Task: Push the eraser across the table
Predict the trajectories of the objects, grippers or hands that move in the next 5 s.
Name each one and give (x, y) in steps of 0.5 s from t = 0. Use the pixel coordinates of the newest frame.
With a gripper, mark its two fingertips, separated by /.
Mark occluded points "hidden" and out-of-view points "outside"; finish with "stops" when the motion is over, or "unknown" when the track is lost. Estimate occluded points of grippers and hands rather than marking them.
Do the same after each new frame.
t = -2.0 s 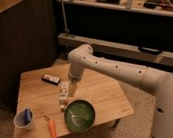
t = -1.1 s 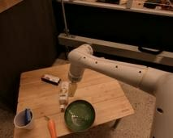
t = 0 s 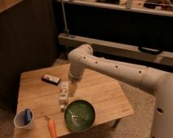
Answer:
robot's right gripper: (73, 79)/(71, 96) (73, 74)/(71, 91) (71, 64)/(70, 71) (65, 64)/(65, 65) (59, 68)/(59, 68) (62, 68)/(62, 69) (62, 69)/(62, 70) (62, 69)/(62, 70) (62, 69)/(62, 69) (57, 65)/(57, 66) (56, 64)/(57, 65)

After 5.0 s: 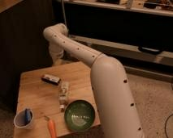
robot's right gripper: (56, 64)/(57, 65) (56, 65)/(57, 65) (56, 65)/(57, 65) (55, 62)/(58, 68) (58, 63)/(58, 64) (61, 63)/(60, 64) (67, 64)/(62, 68) (73, 58)/(58, 65) (71, 62)/(57, 60) (66, 65)/(57, 58) (65, 65)/(56, 59)

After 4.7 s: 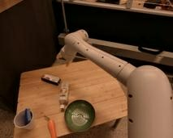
black and white eraser: (51, 79) (51, 79) (51, 79) (51, 79) (51, 80) (51, 80) (51, 80) (48, 85) (45, 90) (44, 92) (44, 92)
robot's right gripper: (67, 66)/(56, 57) (61, 65)/(55, 61) (56, 67)/(55, 67) (53, 69)/(52, 69) (52, 71)/(51, 71) (51, 73)/(50, 72) (52, 75)/(51, 75) (52, 82)/(51, 81) (47, 86)/(46, 86) (40, 93)/(39, 93) (40, 95)/(39, 96)

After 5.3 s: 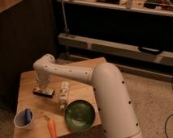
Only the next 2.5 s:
black and white eraser: (44, 92) (44, 92) (44, 92) (43, 93) (43, 94) (41, 102)
robot's right gripper: (43, 87)/(41, 87) (46, 77)/(45, 77) (46, 79)/(45, 79) (47, 84)/(46, 84) (46, 87)/(45, 87) (40, 97)/(39, 98)

